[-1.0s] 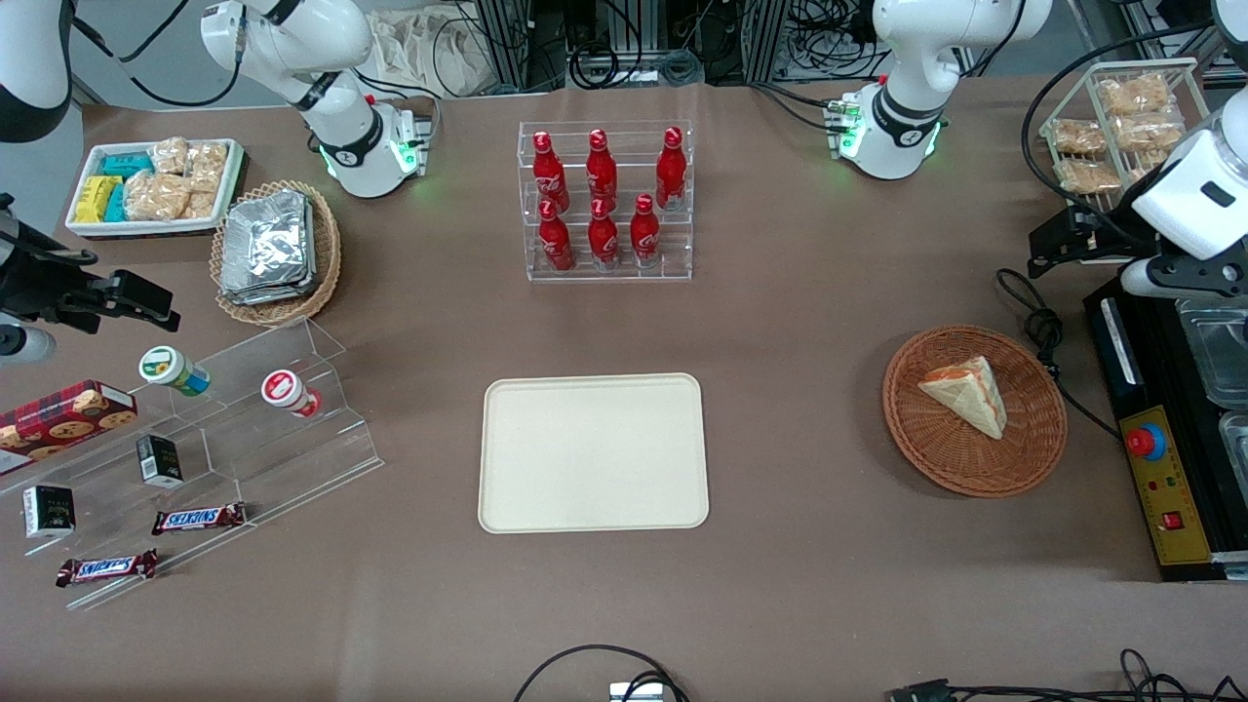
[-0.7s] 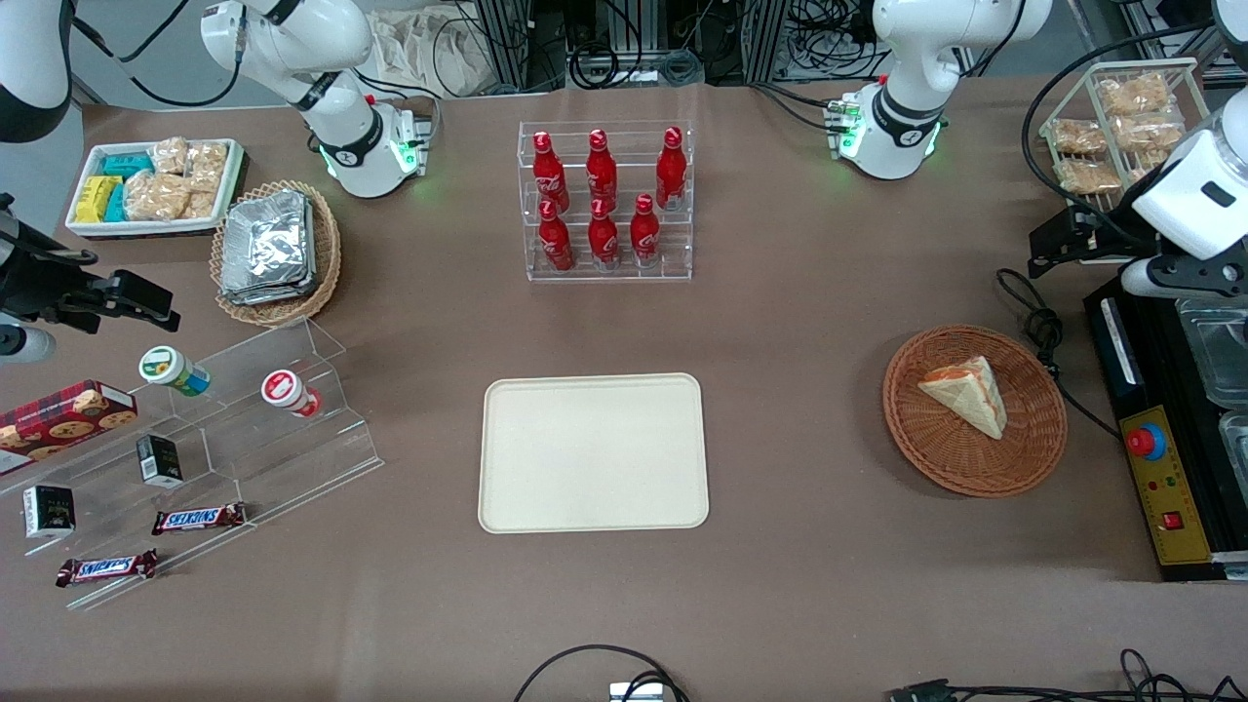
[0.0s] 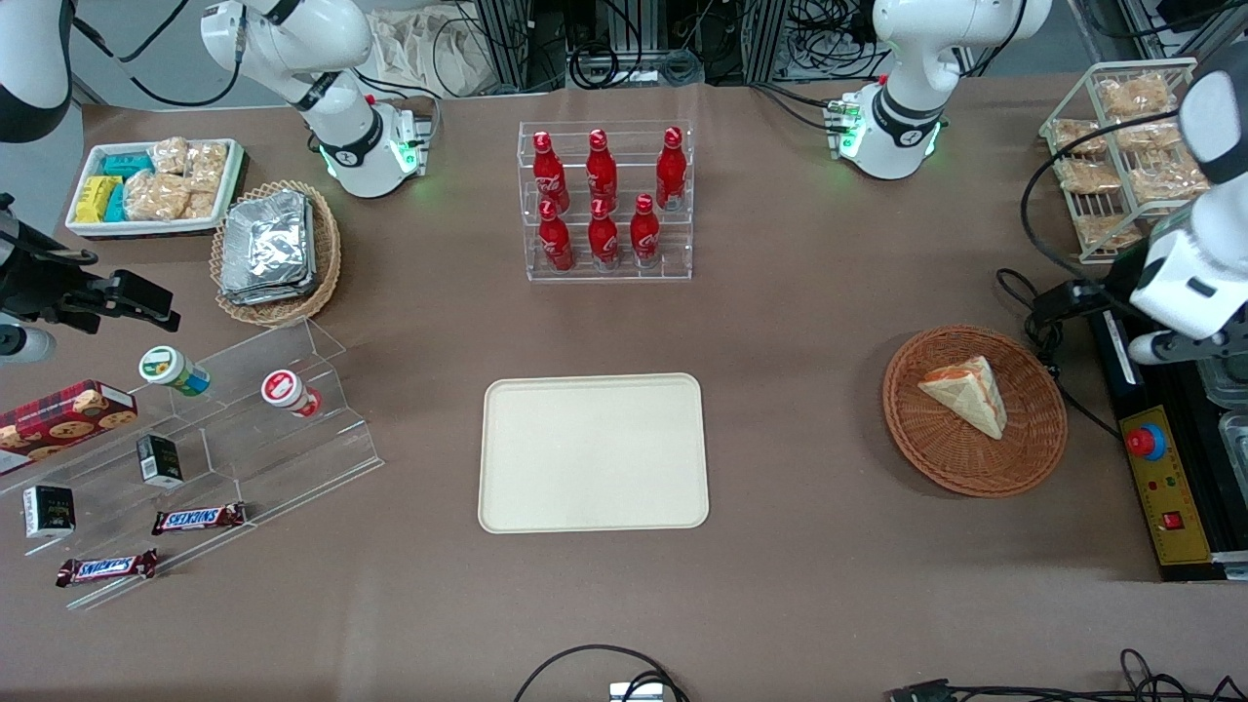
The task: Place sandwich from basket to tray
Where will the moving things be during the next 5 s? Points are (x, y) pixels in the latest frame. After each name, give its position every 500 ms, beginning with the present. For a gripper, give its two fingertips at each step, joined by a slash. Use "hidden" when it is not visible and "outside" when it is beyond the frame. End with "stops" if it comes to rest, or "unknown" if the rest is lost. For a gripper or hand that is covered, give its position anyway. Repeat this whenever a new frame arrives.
wrapped triangular sandwich: (969, 394) (969, 394) (969, 394) (969, 394) (969, 394) (970, 394) (972, 394) (975, 394) (958, 399) (908, 406) (838, 411)
gripper: (1037, 322)/(1107, 312) (995, 358)/(1048, 334) (973, 374)/(1016, 345) (971, 390)/(1010, 360) (966, 399)/(998, 365) (957, 403)/(985, 368) (957, 395)/(969, 382) (964, 384)/(973, 377) (948, 382)/(959, 377) (903, 390)/(919, 387) (838, 390)/(853, 389)

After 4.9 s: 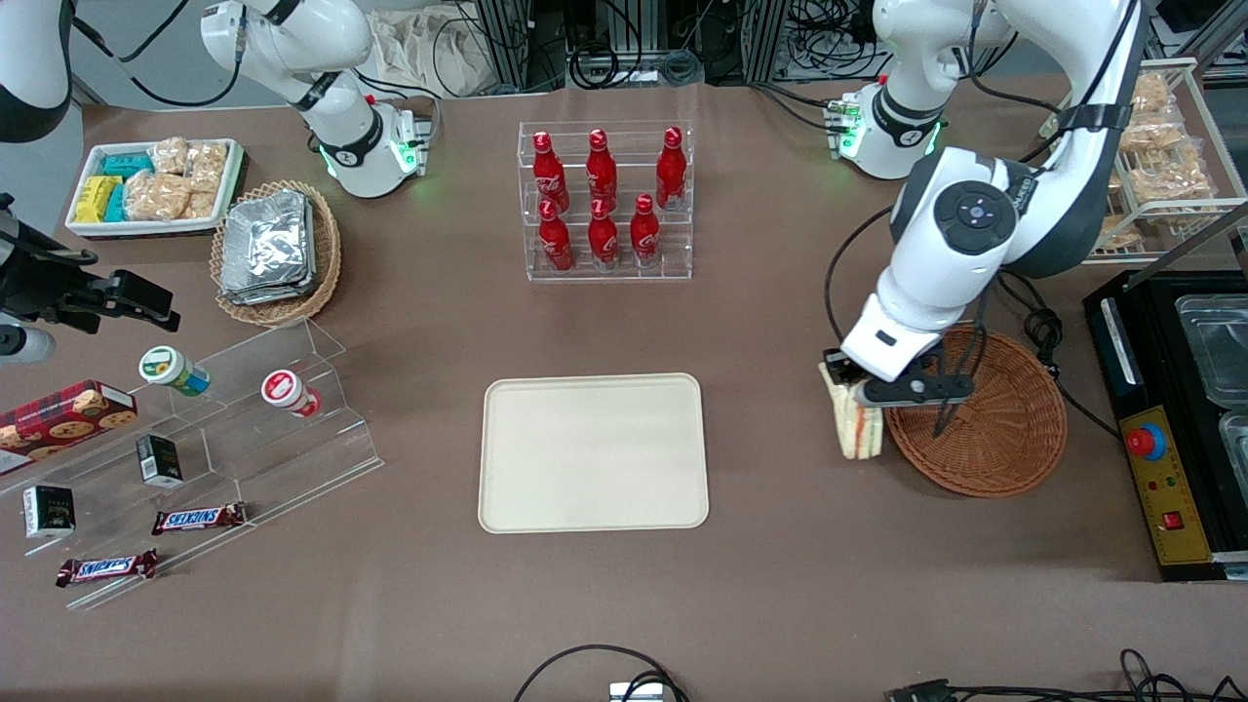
wrapped triangular sandwich: (852, 409) (790, 418) (713, 437) (676, 449) (663, 452) stops
gripper: (851, 390)/(865, 389) (792, 395)/(806, 395) (704, 416)/(718, 416) (673, 433)/(686, 434) (662, 439)/(675, 439) (651, 431)/(668, 433) (626, 441)/(673, 439) (632, 459)/(686, 447) (725, 486)/(783, 461) (827, 464)/(892, 440) (877, 431)/(947, 415)

